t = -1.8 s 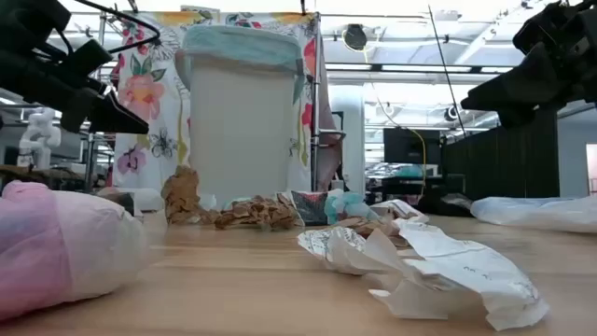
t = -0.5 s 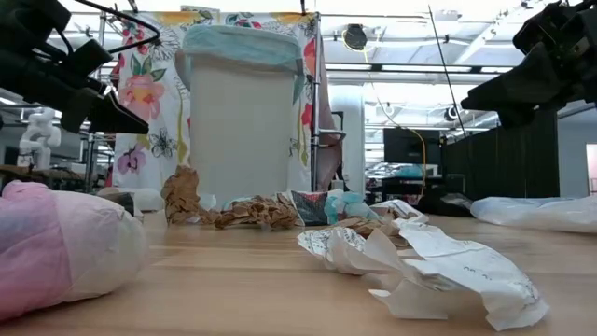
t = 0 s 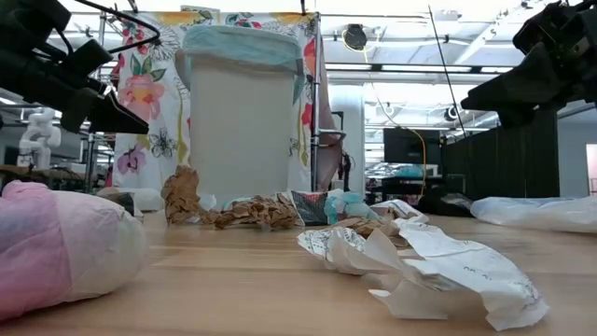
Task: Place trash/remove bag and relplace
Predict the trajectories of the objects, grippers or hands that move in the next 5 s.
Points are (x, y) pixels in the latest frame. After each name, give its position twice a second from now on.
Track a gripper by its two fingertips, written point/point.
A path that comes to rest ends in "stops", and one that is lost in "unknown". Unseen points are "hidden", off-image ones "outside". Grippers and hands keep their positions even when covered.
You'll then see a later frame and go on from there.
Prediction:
robot's left gripper: (147, 127)/(147, 131) (147, 127)/(147, 131) (147, 127)/(147, 131) (147, 127)/(147, 131) (147, 127)/(147, 131) (147, 127)/(147, 131) (147, 127)/(147, 131) (148, 125)/(146, 134) (149, 126)/(144, 127) (144, 133)/(146, 119) (135, 118)/(133, 96)

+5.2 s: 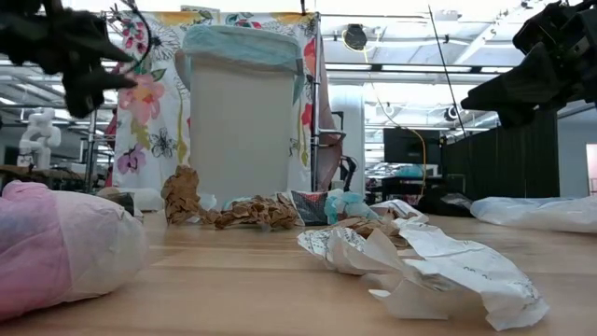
pink and white plastic bundle: (63, 247) (63, 247) (63, 247) (63, 247) (63, 247) (63, 247) (63, 247) (99, 258) (179, 30) hidden hidden
robot's left gripper: (134, 84)/(130, 61) (136, 73)/(133, 52) (109, 71)/(110, 46) (53, 26)/outside (3, 10)/outside outside outside (156, 273)/(62, 301) (208, 12)/(206, 11) outside outside

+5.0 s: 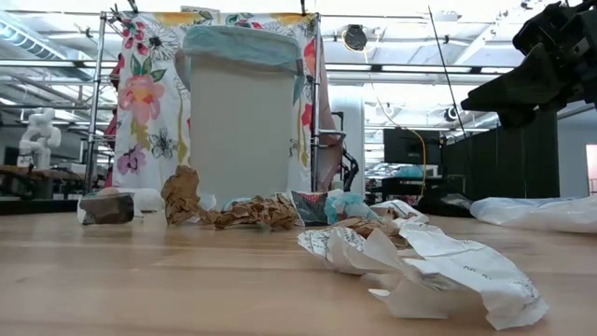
robot's left gripper: outside outside (252, 13)/(254, 11) (236, 12)/(240, 6) outside (69, 9)/outside outside outside outside outside outside

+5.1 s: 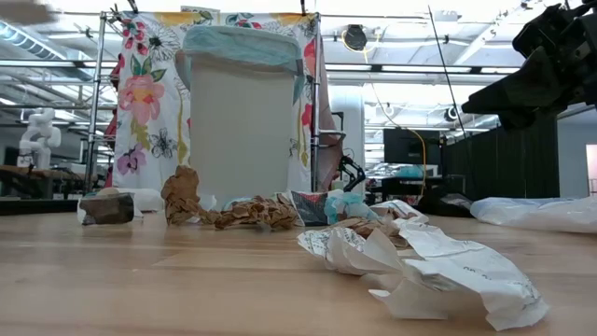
white crumpled paper: (21, 10) hidden (229, 8) hidden hidden hidden hidden hidden hidden hidden hidden
black and white wrapper: (108, 208) (108, 208) (108, 208) (108, 208) (108, 208) (108, 208) (108, 208) (108, 208) (121, 209) (159, 110) (118, 152)
long crumpled brown paper: (226, 205) (226, 205) (226, 205) (226, 205) (226, 205) (226, 205) (226, 205) (226, 205) (226, 205) (240, 209) (239, 209)
robot's left gripper: outside outside outside (238, 12)/(241, 9) outside (120, 45)/(123, 34) (92, 136)/(95, 127) (93, 186)/(94, 181) (107, 208)/(107, 206) (139, 104)/(139, 104) outside

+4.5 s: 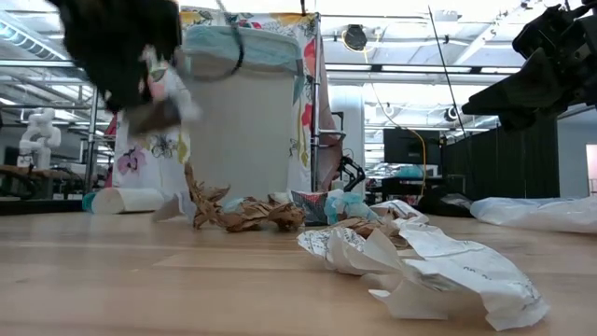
black and white wrapper: (159, 110) (118, 152) (77, 193) (50, 221) stops
robot's left gripper: (139, 104)/(139, 104) outside (238, 13)/(238, 13) (241, 52)/(244, 48) (243, 20)/(244, 9) outside outside outside (172, 67)/(169, 33) (120, 90)/(106, 62) (86, 93)/(70, 68)
robot's right gripper: (468, 102)/(461, 111) (468, 103)/(462, 111) (468, 103)/(462, 111) (468, 103)/(461, 111) (468, 103)/(462, 111) (468, 103)/(462, 111) (467, 102)/(462, 111) (462, 66)/(459, 81) (442, 12)/(441, 20) (388, 21)/(390, 27) (372, 72)/(378, 77)

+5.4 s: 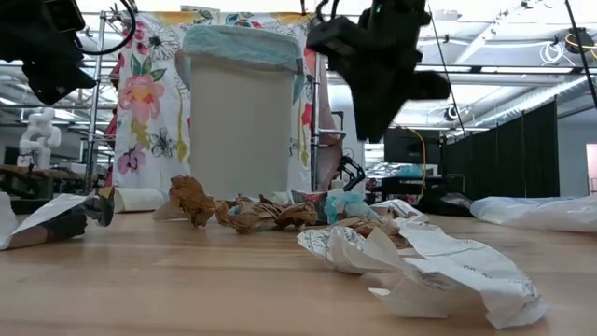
small tan paper scrap: (369, 230) (371, 230) (397, 177) (387, 77) hidden (264, 20) (256, 19) hidden hidden hidden hidden
robot's left gripper: (91, 86)/(78, 60) (91, 85)/(78, 60) (93, 79)/(79, 52) (102, 77)/(92, 51) (110, 80)/(107, 55) (115, 73)/(113, 46) (116, 71)/(113, 44) (116, 71)/(113, 45) (115, 74)/(110, 50) (112, 81)/(106, 59) (112, 81)/(106, 59)
robot's right gripper: (364, 142)/(374, 145) (354, 211)/(381, 215) (387, 196)/(389, 196) (369, 50)/(369, 50) outside (275, 20)/(275, 21) (254, 18)/(261, 31) (258, 21)/(268, 36) (266, 30)/(277, 44) (350, 53)/(363, 62) (367, 84)/(379, 96)

